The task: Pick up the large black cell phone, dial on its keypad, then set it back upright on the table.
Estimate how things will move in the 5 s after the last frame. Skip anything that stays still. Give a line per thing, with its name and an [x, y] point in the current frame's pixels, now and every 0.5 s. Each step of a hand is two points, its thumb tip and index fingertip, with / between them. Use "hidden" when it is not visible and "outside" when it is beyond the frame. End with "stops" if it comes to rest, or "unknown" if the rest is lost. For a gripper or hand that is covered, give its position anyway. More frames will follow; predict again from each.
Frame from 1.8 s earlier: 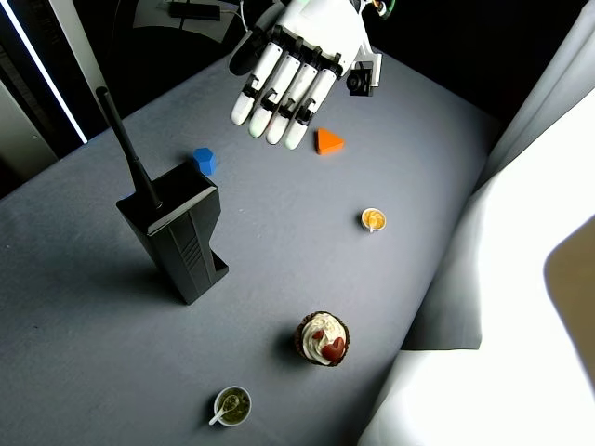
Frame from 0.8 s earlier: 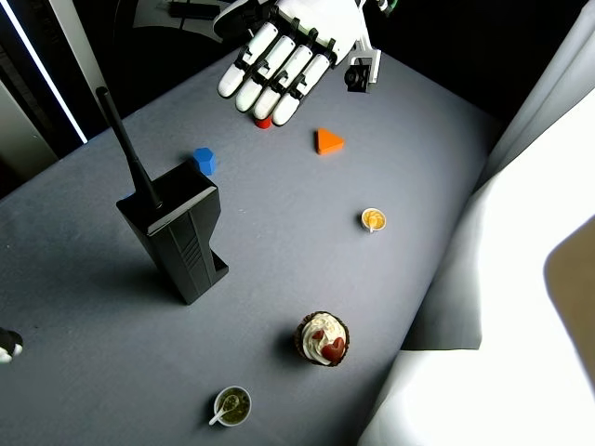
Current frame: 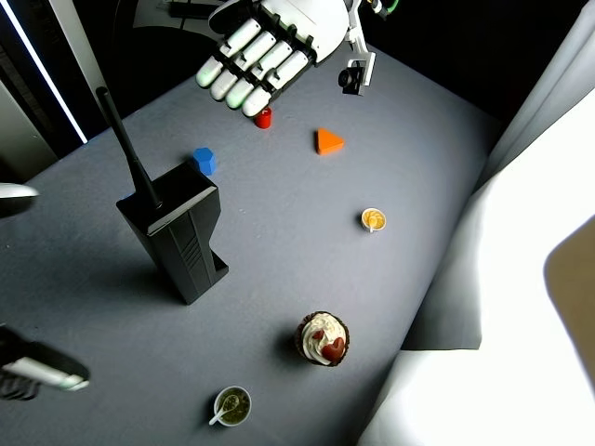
large black cell phone: [174, 227] [174, 227] [174, 227] [174, 227] [176, 228] [177, 225] [172, 221] [158, 194] [118, 156] [105, 178] [103, 181]
left robot hand: [37, 195]/[88, 374] [70, 188]/[126, 354] [104, 181]/[163, 333] [135, 173]/[197, 313] [158, 171]/[226, 286] [170, 172]/[236, 241] [170, 172]/[226, 215] [154, 142]/[215, 177] [108, 85]/[192, 109] [113, 105]/[183, 140] [111, 107]/[181, 142]
right robot hand: [211, 24]/[201, 84] [213, 21]/[200, 78] [215, 17]/[199, 71] [216, 14]/[199, 67] [217, 14]/[200, 66] [217, 12]/[198, 63] [217, 9]/[197, 57] [230, 15]/[208, 64] [262, 45]/[229, 94] [283, 79]/[249, 124] [260, 96]/[207, 144]

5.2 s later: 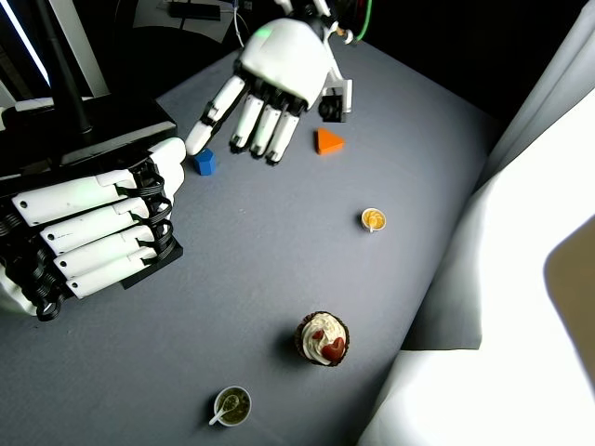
large black cell phone: [102, 182] [102, 182] [103, 180] [104, 181] [105, 182] [102, 184] [98, 187] [102, 200] [95, 230] [97, 250] [107, 259]
left robot hand: [111, 108]/[180, 142] [111, 107]/[180, 141] [113, 105]/[181, 139] [113, 105]/[182, 139] [114, 106]/[184, 139] [111, 107]/[182, 141] [108, 109]/[178, 144] [108, 126]/[174, 160] [100, 163]/[157, 202] [105, 188]/[154, 227] [115, 203]/[164, 241]
right robot hand: [251, 102]/[190, 152] [234, 125]/[178, 182] [214, 135]/[160, 180] [232, 128]/[180, 183] [274, 129]/[232, 188] [252, 133]/[206, 185] [212, 136]/[158, 180] [251, 80]/[203, 108] [221, 35]/[188, 22] [248, 27]/[230, 35] [279, 12]/[282, 10]

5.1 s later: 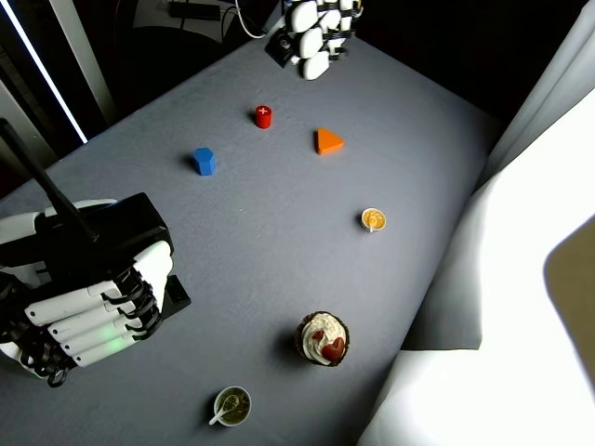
large black cell phone: [109, 260] [113, 265] [113, 266] [115, 269] stops
left robot hand: [117, 205]/[166, 243] [122, 212]/[168, 252] [123, 213]/[168, 255] [123, 217]/[173, 264] [125, 219]/[180, 282] [109, 208]/[175, 306] [55, 217]/[150, 336] [4, 261]/[83, 330] [0, 269]/[19, 308] outside outside
right robot hand: [285, 9]/[293, 5] [300, 4]/[322, 0] [294, 4]/[310, 0] [291, 4]/[304, 0] [289, 4]/[302, 0] [287, 4]/[298, 0] [286, 4]/[297, 0] [282, 4]/[291, 0] [281, 4]/[292, 0] [297, 4]/[319, 0] [301, 4]/[322, 0]

